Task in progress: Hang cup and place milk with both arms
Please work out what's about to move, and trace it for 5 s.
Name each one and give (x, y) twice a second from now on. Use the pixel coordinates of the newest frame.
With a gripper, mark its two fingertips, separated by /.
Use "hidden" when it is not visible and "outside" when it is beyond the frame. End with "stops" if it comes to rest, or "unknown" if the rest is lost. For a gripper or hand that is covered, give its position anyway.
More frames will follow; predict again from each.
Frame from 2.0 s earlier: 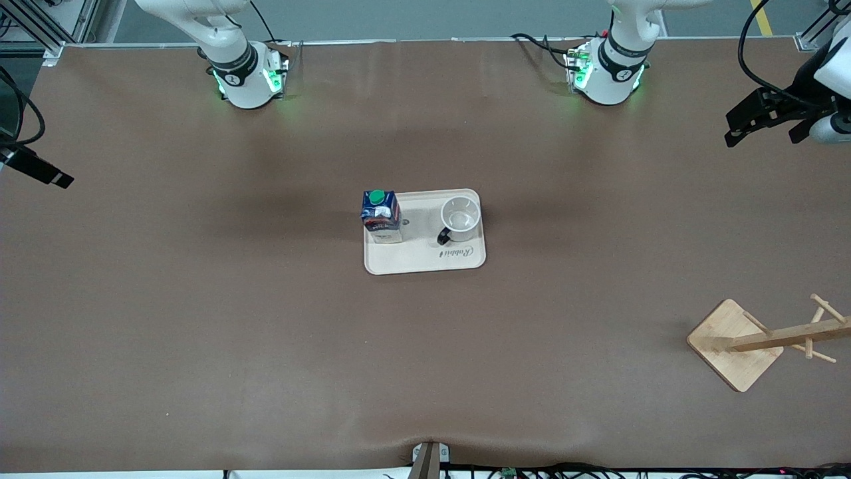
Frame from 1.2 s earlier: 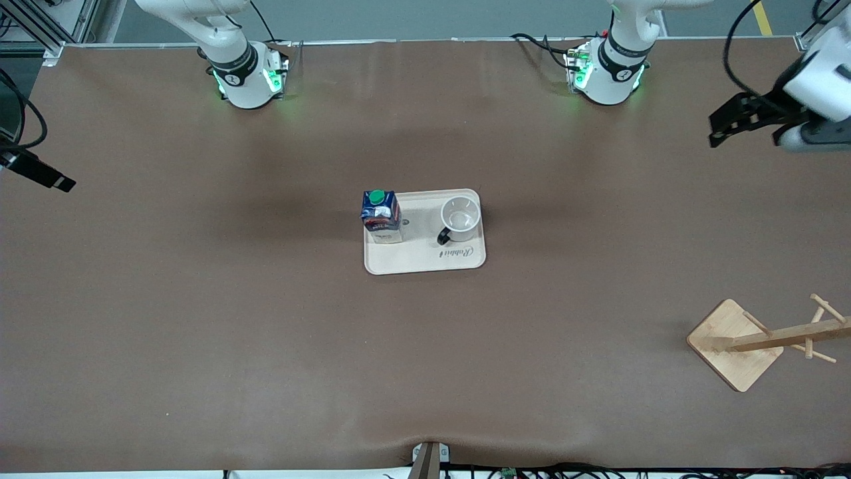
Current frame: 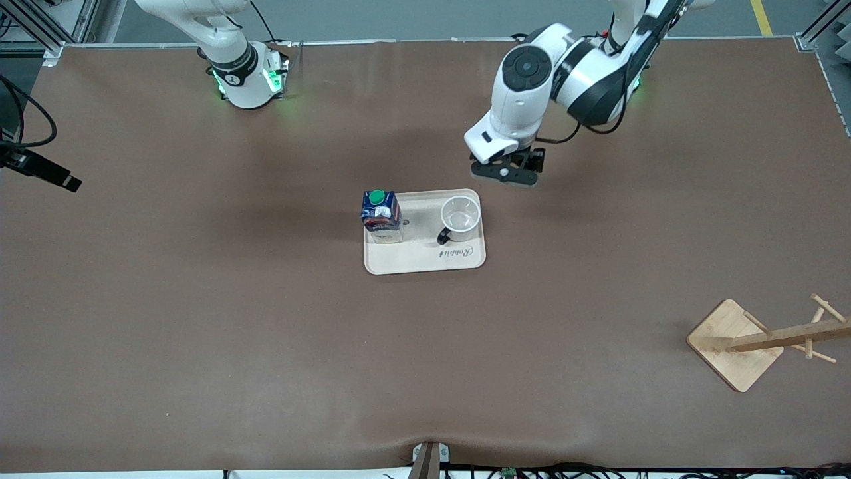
white smiley mug: (460, 220) (460, 220) (460, 220) (460, 221) (456, 231) (477, 239) (576, 231) (698, 229) (764, 221) (784, 240) (798, 256)
robot's left gripper: (484, 167)/(523, 174) (470, 199)/(501, 208) (462, 212)/(489, 221) (466, 220)/(481, 226) (470, 231)/(472, 232) (491, 240)/(494, 241) (598, 224)/(602, 224) (730, 227)/(734, 228) (799, 220)/(803, 221) (817, 241)/(821, 242) (830, 258)/(835, 259)
robot's right gripper: (34, 169)/(77, 186) (33, 166)/(77, 183) (32, 168)/(78, 181) (28, 168)/(75, 181) (46, 177)/(93, 188) (89, 195)/(137, 200) (224, 205)/(262, 205) (318, 201)/(358, 206) (348, 203)/(387, 211) (358, 203)/(396, 209) (367, 208)/(394, 213)

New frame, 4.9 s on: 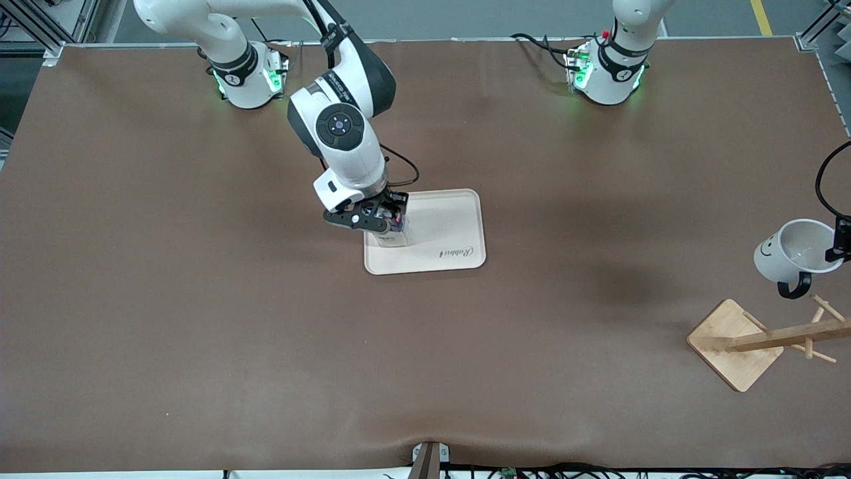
blue milk carton: (386, 220) (338, 210) (230, 228) (210, 234) (191, 241) (183, 243) stops
white smiley mug: (796, 255) (814, 258) (819, 272) (809, 291) (799, 310) (798, 309) (799, 305) (797, 310) (797, 312) (799, 307) (799, 305)
robot's left gripper: (830, 257)/(834, 258) (849, 261)/outside outside outside (818, 251)/outside (796, 221)/outside (748, 211)/(807, 216) (736, 209)/(794, 210) (739, 204)/(800, 204) (731, 185)/(796, 183) (723, 167)/(784, 164)
robot's right gripper: (368, 208)/(395, 213) (320, 193)/(349, 202) (198, 220)/(224, 226) (143, 229)/(166, 233) (152, 234)/(174, 237) (152, 233)/(174, 237) (142, 227)/(177, 234) (120, 233)/(158, 239) (74, 209)/(120, 204) (22, 187)/(69, 180) (22, 153)/(77, 152)

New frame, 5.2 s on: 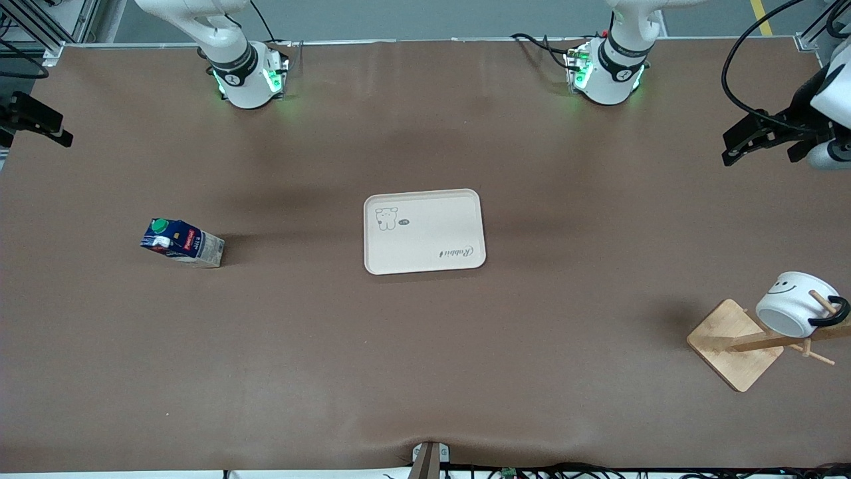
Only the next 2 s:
robot's right gripper: (14, 143)/(69, 142) outside/(56, 144) outside/(55, 156) outside/(46, 158) outside/(47, 160)

